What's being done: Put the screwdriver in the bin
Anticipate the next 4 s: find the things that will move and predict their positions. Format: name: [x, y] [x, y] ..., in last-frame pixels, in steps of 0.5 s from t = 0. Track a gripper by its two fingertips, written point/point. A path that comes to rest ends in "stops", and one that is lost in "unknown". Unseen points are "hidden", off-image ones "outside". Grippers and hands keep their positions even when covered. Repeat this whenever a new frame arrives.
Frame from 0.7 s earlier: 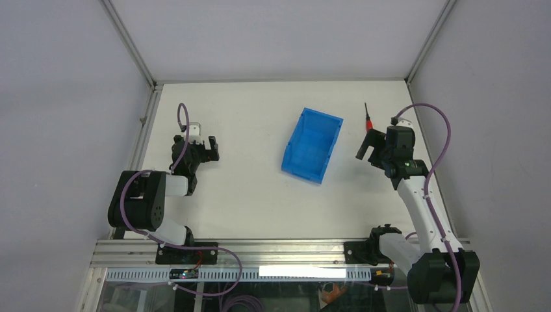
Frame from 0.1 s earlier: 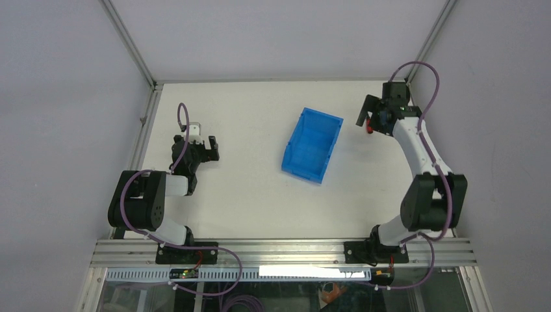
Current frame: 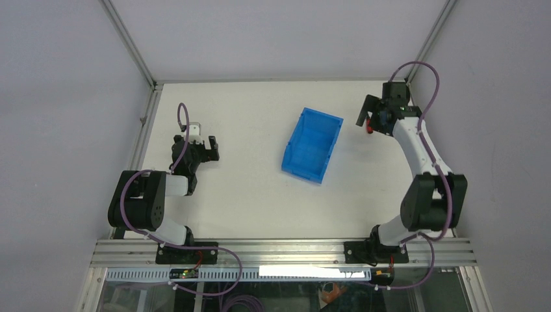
red-handled screwdriver: [368, 119] [370, 118] [371, 117] [366, 115] [340, 126] [314, 137] [309, 147] [306, 151] [306, 151]
robot's right gripper: [362, 124]/[386, 132] [357, 123]/[379, 126] [368, 129]/[371, 129] [377, 118]/[381, 119] [350, 107]/[355, 108] [312, 135]/[317, 135] [306, 157]/[310, 157] [302, 159]/[310, 160] [297, 121]/[323, 123]

